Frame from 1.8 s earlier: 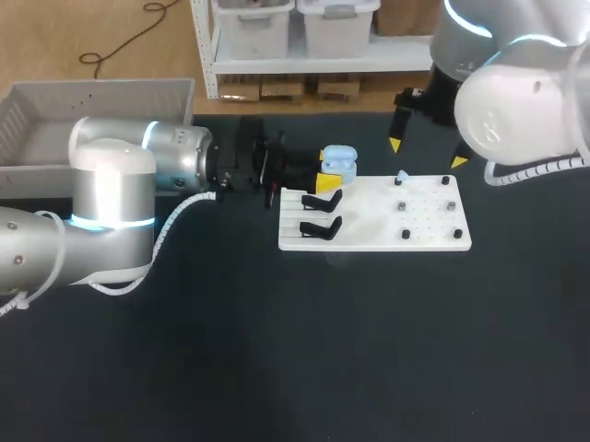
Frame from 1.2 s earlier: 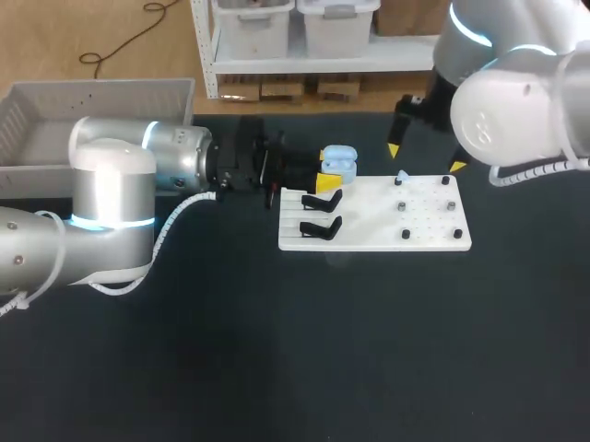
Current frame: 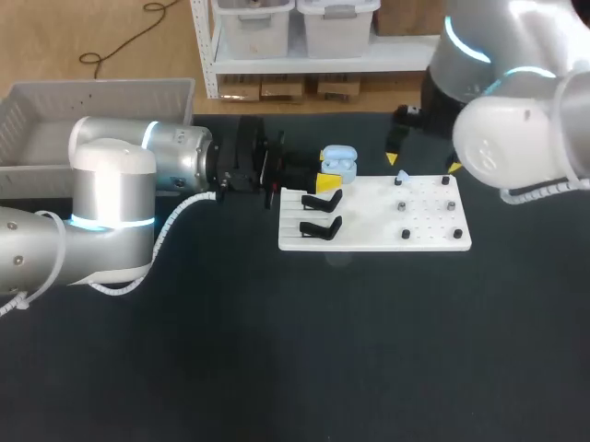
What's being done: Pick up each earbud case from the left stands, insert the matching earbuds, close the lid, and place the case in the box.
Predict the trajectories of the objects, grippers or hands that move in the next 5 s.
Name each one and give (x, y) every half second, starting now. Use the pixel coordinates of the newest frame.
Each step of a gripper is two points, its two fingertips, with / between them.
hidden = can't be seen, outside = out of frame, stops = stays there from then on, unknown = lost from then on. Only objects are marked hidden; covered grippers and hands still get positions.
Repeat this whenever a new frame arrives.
light blue earbud: (403, 176) (403, 176) (403, 176) (403, 176) (403, 176) (403, 176) (403, 176) (403, 176) (403, 174) (410, 161) (404, 144)
robot's right gripper: (395, 161)/(447, 169) (400, 168)/(438, 173) (399, 168)/(423, 172) (395, 170)/(417, 173) (395, 176)/(415, 179) (396, 176)/(414, 179) (399, 177)/(412, 180) (400, 179)/(409, 180) (400, 179)/(409, 181) (404, 164)/(414, 165) (416, 130)/(426, 129)

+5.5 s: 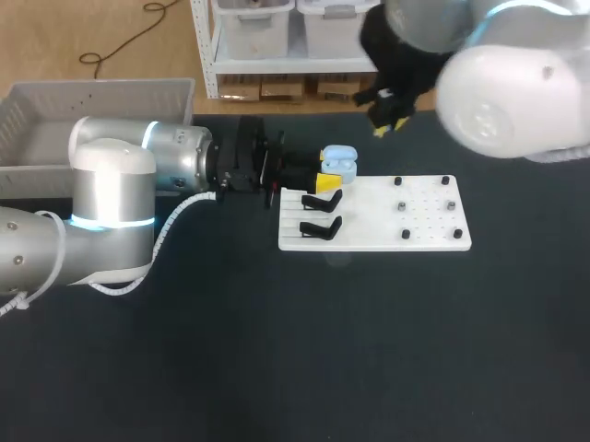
light blue earbud: (387, 129) (376, 127) (364, 125) (360, 121) (358, 137) (347, 151) (339, 155) (340, 151) (341, 152) (339, 154) (337, 156)
robot's right gripper: (380, 131)/(390, 127) (357, 130)/(366, 126) (356, 128)/(365, 124) (359, 124)/(369, 120) (354, 141)/(365, 137) (339, 156)/(349, 153) (333, 159)/(342, 156) (336, 151)/(346, 148) (334, 156)/(344, 153) stops

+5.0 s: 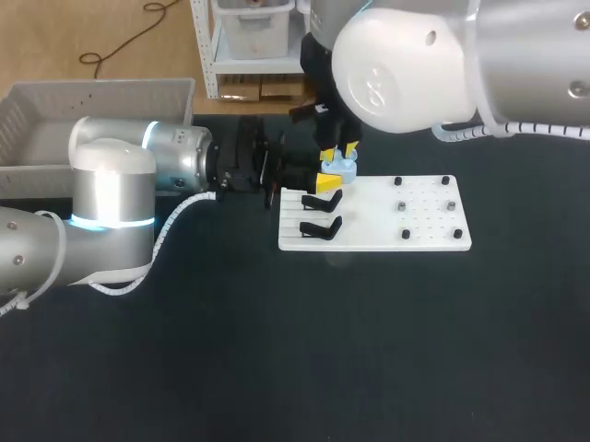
robot's right gripper: (332, 158)/(342, 155) (332, 159)/(342, 156) (330, 160)/(340, 157) (328, 162)/(337, 159) (319, 165)/(339, 159) (308, 154)/(366, 140) (350, 124)/(409, 130) (356, 130)/(413, 136) (348, 141)/(403, 145) (343, 150)/(400, 152) (351, 137)/(409, 138)

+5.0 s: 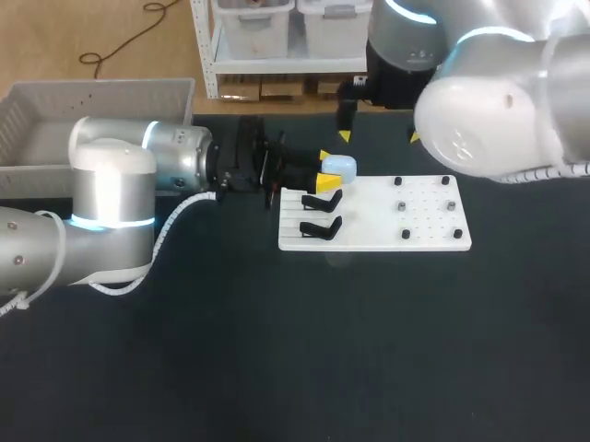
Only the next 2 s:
light blue earbud case: (339, 169) (332, 156) (296, 128) (204, 94) (136, 87)
robot's left gripper: (342, 166)/(341, 178) (339, 160)/(338, 171) (311, 127)/(311, 138) (202, 90)/(207, 99) (107, 92)/(116, 97)
robot's right gripper: (351, 137)/(409, 138) (357, 162)/(415, 147) (370, 179)/(426, 161) stops

